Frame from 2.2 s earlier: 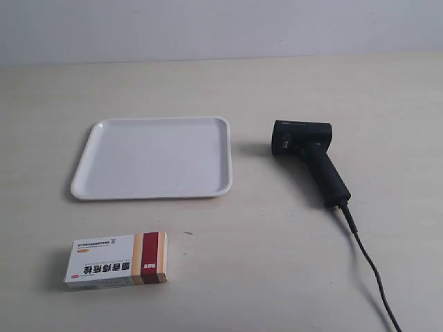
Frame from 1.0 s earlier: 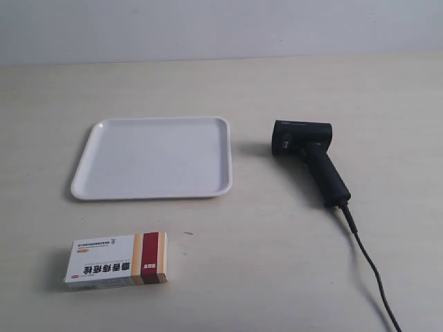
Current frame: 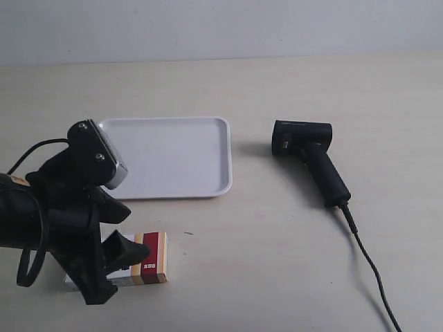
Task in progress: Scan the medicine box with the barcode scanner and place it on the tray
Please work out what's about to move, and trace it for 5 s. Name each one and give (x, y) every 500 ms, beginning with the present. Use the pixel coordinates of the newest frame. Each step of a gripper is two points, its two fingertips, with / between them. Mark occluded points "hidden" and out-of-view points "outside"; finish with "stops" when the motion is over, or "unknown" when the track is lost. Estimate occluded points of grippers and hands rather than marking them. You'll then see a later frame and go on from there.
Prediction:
white and red medicine box: (116, 261) (116, 261) (116, 257) (144, 199) (126, 157) (116, 131) (116, 131) (117, 133) (120, 136) (124, 140) (124, 142)
black barcode scanner: (311, 159) (311, 159) (311, 159) (311, 159) (311, 159) (311, 159) (311, 159) (311, 159) (308, 159) (306, 160) (292, 154)
robot's left gripper: (130, 216)/(149, 254) (131, 221)/(144, 282) (139, 224)/(146, 282) (161, 176)/(177, 211) (115, 103)/(148, 105) (114, 118)/(146, 119) (114, 118)/(146, 118) (114, 117)/(146, 118) (114, 117)/(146, 118) (125, 123)/(157, 121) (122, 130)/(154, 129)
robot's right gripper: outside outside outside outside outside (341, 163)/(366, 166) (300, 154)/(344, 151) (298, 163)/(339, 158) (301, 158)/(333, 154) (293, 159)/(325, 151) (276, 157)/(308, 141)

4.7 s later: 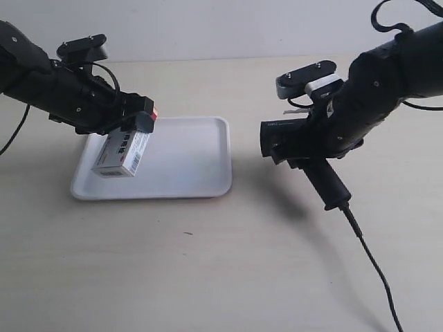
white and red medicine box: (125, 141) (123, 142) (123, 142) (122, 142) (117, 142) (112, 142) (113, 144) (116, 147) (137, 155) (144, 160) (144, 161)
black barcode scanner: (305, 160) (288, 152) (285, 154) (283, 148) (279, 145) (275, 142) (284, 139) (301, 141) (307, 155) (310, 158) (311, 158)
robot's left gripper: (124, 129)/(156, 127) (122, 130)/(153, 129) (122, 130)/(153, 129) (121, 130)/(153, 129) (121, 135)/(152, 133) (111, 130)/(142, 130) (113, 133)/(144, 133) (115, 134)/(144, 136) (146, 140)/(173, 152) (143, 141)/(174, 157) (139, 121)/(181, 144)
robot's right gripper: (287, 162)/(319, 151) (269, 153)/(302, 135) (274, 160)/(307, 139) (266, 145)/(300, 126) (256, 142)/(290, 120) (261, 146)/(295, 124) (232, 153)/(263, 132) (282, 136)/(317, 123) (289, 163)/(321, 157) (283, 166)/(322, 160) (302, 102)/(369, 92)

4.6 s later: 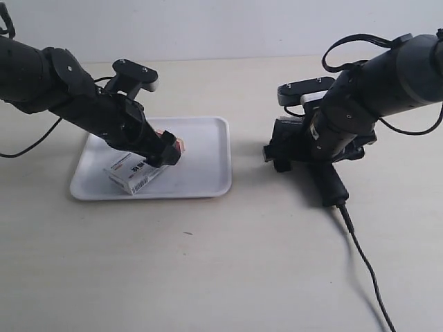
robot's left gripper: (139, 138)/(179, 160) (142, 111)/(174, 129) (95, 79)/(96, 80) (10, 115)/(12, 115) outside outside outside stops
robot's right gripper: (278, 165)/(327, 157) (320, 83)/(381, 76) (381, 85)/(381, 85) (390, 109)/(390, 109) (391, 109)/(391, 109) (393, 112)/(393, 112) (393, 112)/(393, 112) (393, 112)/(393, 112) (393, 112)/(393, 112) (435, 168)/(436, 168) outside

